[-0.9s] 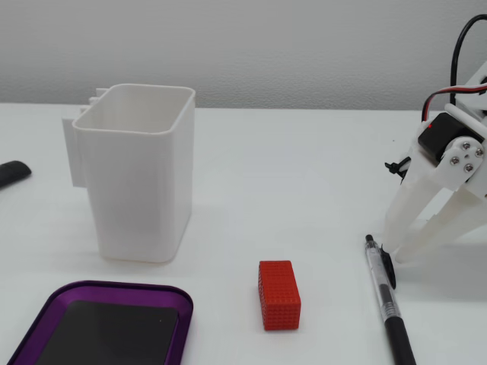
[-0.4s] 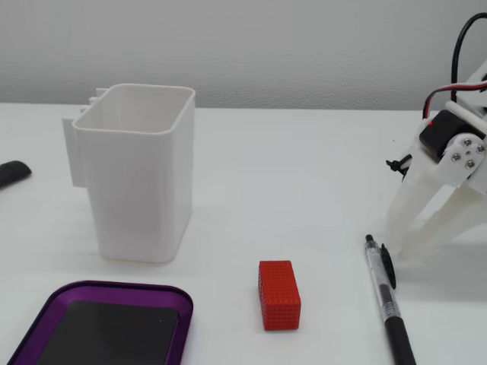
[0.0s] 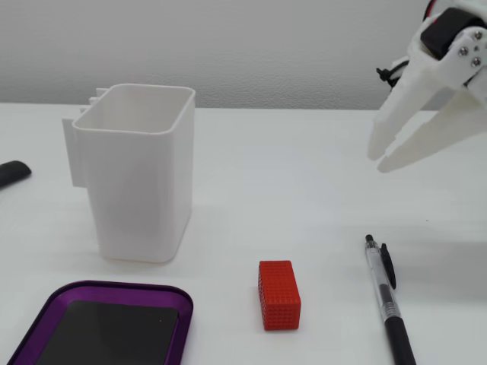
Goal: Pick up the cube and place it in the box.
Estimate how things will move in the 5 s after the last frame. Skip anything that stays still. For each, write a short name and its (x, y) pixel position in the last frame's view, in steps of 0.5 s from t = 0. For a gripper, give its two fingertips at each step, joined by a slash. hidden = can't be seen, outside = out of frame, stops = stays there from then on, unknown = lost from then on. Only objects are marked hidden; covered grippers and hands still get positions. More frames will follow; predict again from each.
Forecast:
red block: (279, 295) (279, 295) (279, 295) (304, 292) (231, 209) (138, 256) (105, 312) (74, 353) (52, 363) stops
white robot gripper: (373, 157)/(382, 169) (233, 227)/(310, 230) (241, 290)/(322, 289) (278, 312)/(331, 303) (201, 222)/(252, 234) (97, 267)/(159, 290) (63, 328)/(133, 342) (76, 353)/(137, 362) (95, 264)/(165, 288) (158, 172)/(236, 210) (282, 154)/(338, 196)

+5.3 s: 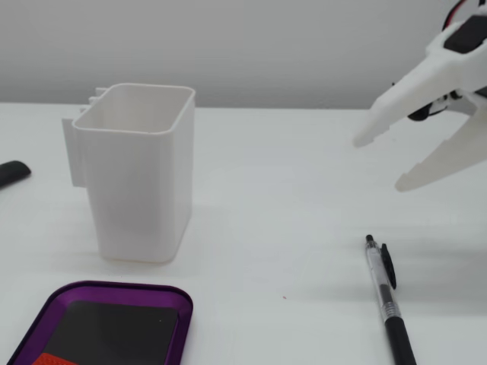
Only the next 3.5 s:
white robot gripper: (357, 144)/(399, 187) (380, 227)/(406, 248) (393, 259)/(406, 269) stops

